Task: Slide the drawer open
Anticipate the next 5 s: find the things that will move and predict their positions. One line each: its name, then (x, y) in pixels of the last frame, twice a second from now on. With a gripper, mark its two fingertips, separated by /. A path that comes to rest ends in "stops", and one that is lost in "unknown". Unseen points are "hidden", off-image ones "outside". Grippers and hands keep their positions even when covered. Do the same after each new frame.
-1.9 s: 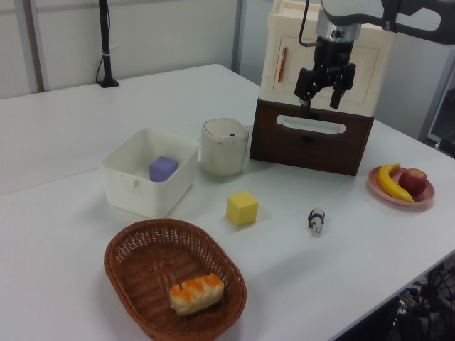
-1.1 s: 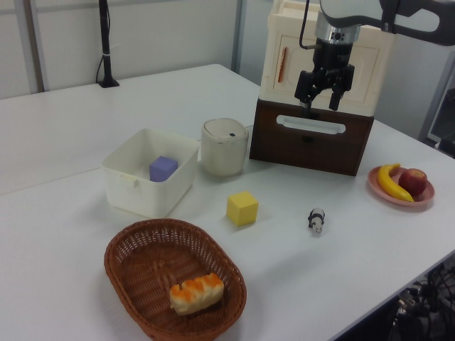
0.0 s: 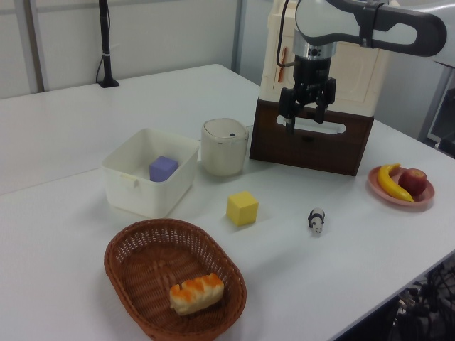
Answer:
gripper: (317, 123)/(290, 132) (317, 123)/(290, 132) (317, 123)/(290, 132) (311, 125)/(286, 136) (290, 127)/(278, 144) (290, 119)/(281, 139) (290, 120)/(281, 140) (293, 121)/(284, 141) (295, 120)/(287, 140) (298, 120)/(290, 140) (295, 126)/(292, 135)

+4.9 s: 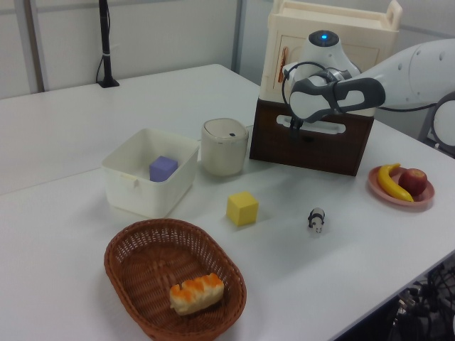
brown drawer with white handle: (313, 119) (313, 120) (313, 121) (313, 122) (314, 124) (314, 127) (314, 132) stops
gripper: (296, 125)/(292, 137) (295, 127)/(293, 131) (294, 128)/(294, 131) (295, 129)/(294, 132) (295, 133)/(294, 136) (296, 139)/(295, 142) (295, 147)/(294, 150) (295, 148)/(294, 155) (294, 138)/(292, 160) (293, 144)/(291, 155) (294, 149)/(294, 151)

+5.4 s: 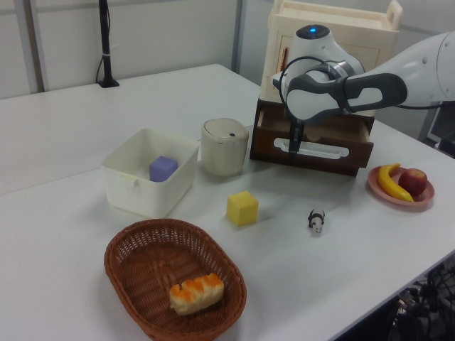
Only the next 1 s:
gripper: (294, 142)/(292, 155) (297, 141)/(292, 154) (306, 121)/(279, 132)

